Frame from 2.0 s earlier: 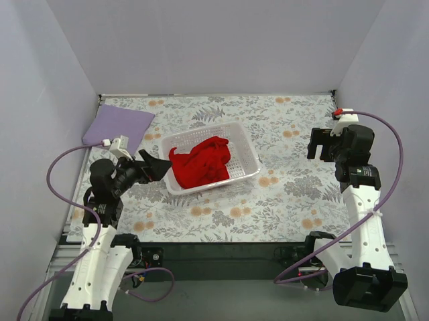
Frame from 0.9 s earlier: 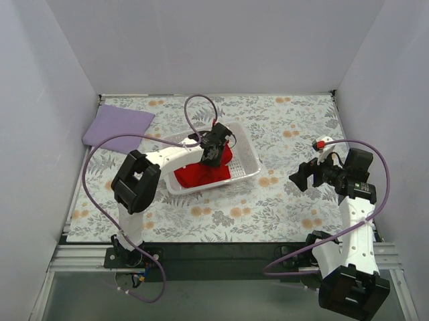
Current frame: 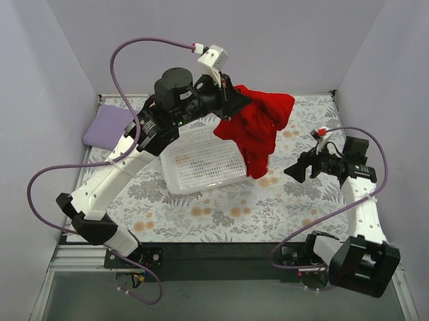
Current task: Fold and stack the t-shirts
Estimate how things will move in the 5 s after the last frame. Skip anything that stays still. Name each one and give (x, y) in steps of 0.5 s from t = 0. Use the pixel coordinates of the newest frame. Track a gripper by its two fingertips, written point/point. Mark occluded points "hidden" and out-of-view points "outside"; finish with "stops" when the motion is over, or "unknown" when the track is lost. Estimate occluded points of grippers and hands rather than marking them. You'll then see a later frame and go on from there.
red t-shirt: (257, 126) (210, 122) (201, 147) (208, 170) (217, 176) (222, 164) (217, 175) stops
white plastic basket: (210, 158) (210, 158) (234, 157) (276, 148) (294, 149) (302, 148) (296, 148) (295, 148) (295, 148) (299, 144) (311, 133)
robot's left gripper: (250, 97)/(251, 98) (199, 91)/(201, 92) (189, 115)/(191, 116) (194, 136)/(196, 137) (210, 159)/(212, 160) (226, 152)/(227, 152) (210, 163)/(224, 168) (173, 169)/(193, 174) (159, 169)/(183, 175) stops
robot's right gripper: (284, 169)/(297, 159) (252, 155)/(264, 145) (251, 152)/(257, 149) (295, 151)/(298, 152) (325, 163)/(328, 165) (336, 169)/(338, 171) (323, 163)/(333, 175) (316, 170)/(338, 164) (274, 175)/(281, 155) (272, 165)/(281, 149) (282, 156)/(283, 154)

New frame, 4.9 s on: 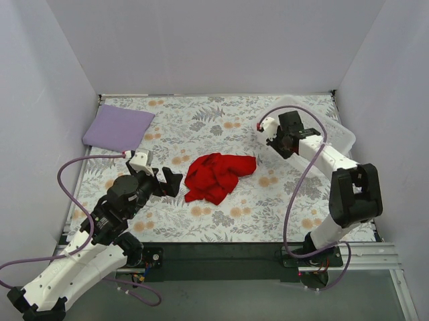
red t-shirt: (217, 176) (217, 176) (217, 176) (217, 176) (216, 176) (216, 173) (217, 172) (224, 155) (236, 112) (190, 160) (145, 182)
white plastic basket: (306, 136) (326, 125) (330, 123) stops
robot's left gripper: (158, 168)/(182, 174) (158, 168)/(182, 174) (160, 169)/(184, 175) (187, 183)/(206, 188) (211, 161)/(226, 161) (221, 158)/(222, 158) (209, 154)/(211, 154) (208, 135)/(210, 135) (193, 72)/(194, 73) (182, 82)/(183, 83) (150, 94)/(151, 95)
robot's right gripper: (283, 153)/(284, 152) (292, 125)/(294, 124) (291, 121)/(305, 116) (262, 130)/(274, 111) (254, 171)/(260, 155) (253, 168)/(259, 154) (245, 153)/(251, 147) (244, 142)/(244, 142) (292, 71)/(292, 71) (313, 60)/(313, 60) (298, 106)/(298, 106)

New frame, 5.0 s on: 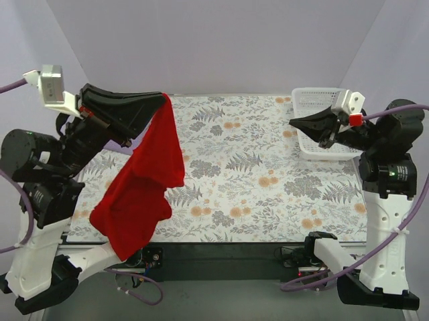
red t-shirt: (141, 184) (243, 175) (249, 179) (249, 179) (249, 179) (249, 179) (249, 179) (249, 184) (247, 194) (246, 204) (246, 204)
robot's left gripper: (166, 91)/(167, 92) (217, 95)/(225, 93) (195, 139)/(208, 136) (186, 175)/(200, 172) (186, 184)/(200, 180) (185, 176)/(199, 173) (182, 177)/(197, 174) (178, 182)/(193, 178) (177, 185)/(191, 181) (175, 187)/(191, 182) (182, 181)/(198, 176)
robot's right gripper: (289, 119)/(289, 119) (278, 150)/(281, 144) (264, 191)/(267, 178) (252, 209)/(252, 196) (252, 211)/(252, 197) (252, 209)/(253, 195) (249, 204)/(250, 191) (240, 200)/(240, 200) (234, 237)/(234, 237) (245, 210)/(242, 199) (263, 192)/(265, 183)

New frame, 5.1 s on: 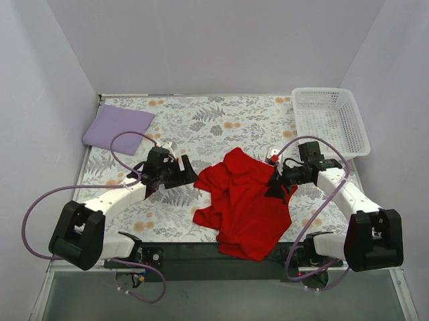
red t-shirt: (246, 204) (246, 204) (246, 204) (246, 204) (246, 204) (245, 203) (245, 203) (245, 203) (244, 202) (221, 168) (224, 140)
robot's left gripper: (183, 182)/(199, 178) (184, 179)/(199, 176) (189, 181)/(200, 179) (195, 183)/(199, 182) (194, 184)/(195, 184) (188, 181)/(189, 181) (187, 183)/(188, 183) (187, 183)/(188, 183) (183, 175)/(184, 175) (133, 123)/(135, 124) (80, 120)/(81, 121)
robot's right gripper: (264, 194)/(266, 185) (264, 193)/(267, 184) (265, 193)/(267, 184) (265, 193)/(267, 184) (267, 182)/(271, 174) (256, 179)/(258, 171) (234, 187)/(235, 178) (235, 183)/(236, 182) (239, 157)/(239, 157) (292, 81)/(292, 81) (373, 32)/(373, 32)

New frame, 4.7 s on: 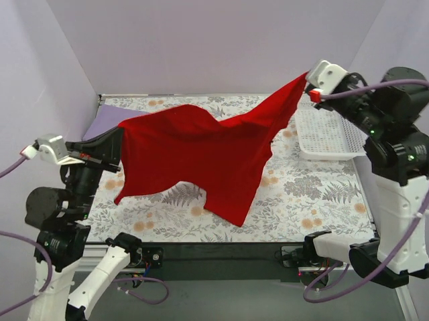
red t-shirt: (208, 149) (232, 141) (238, 181) (233, 179) (229, 168) (229, 167) (229, 167) (231, 172) (232, 176) stops
robot's left gripper: (120, 124)/(122, 124) (67, 122)/(69, 122) (133, 118)/(135, 118) (152, 143)/(153, 143) (154, 126)/(155, 125) (148, 117)/(160, 112) (160, 156)/(170, 150) (173, 203)/(182, 193) (167, 194)/(177, 184) (154, 180)/(169, 170) (154, 186)/(163, 180)
robot's right gripper: (310, 71)/(310, 71) (391, 23)/(391, 23) (302, 43)/(302, 43) (249, 102)/(249, 102) (255, 93)/(255, 93) (248, 99)/(261, 86) (262, 190)/(260, 169) (275, 229)/(271, 214) (278, 228)/(278, 228) (283, 193)/(293, 173) (303, 192)/(314, 182)

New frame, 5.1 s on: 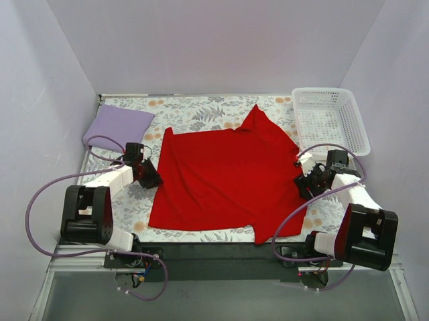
robot's left gripper: (159, 184)/(162, 182) (159, 189)/(160, 188) (159, 197)/(161, 196) (146, 187)/(160, 174) (143, 163)/(151, 158) (142, 157)/(148, 153) (143, 153)/(147, 151) (144, 153)/(145, 152) (142, 156)/(149, 152) (139, 149)/(146, 145) (144, 158)/(150, 154)
robot's right gripper: (301, 196)/(312, 186) (300, 197)/(311, 186) (300, 195)/(310, 184) (296, 193)/(305, 181) (287, 188)/(294, 177) (285, 186)/(292, 175) stops

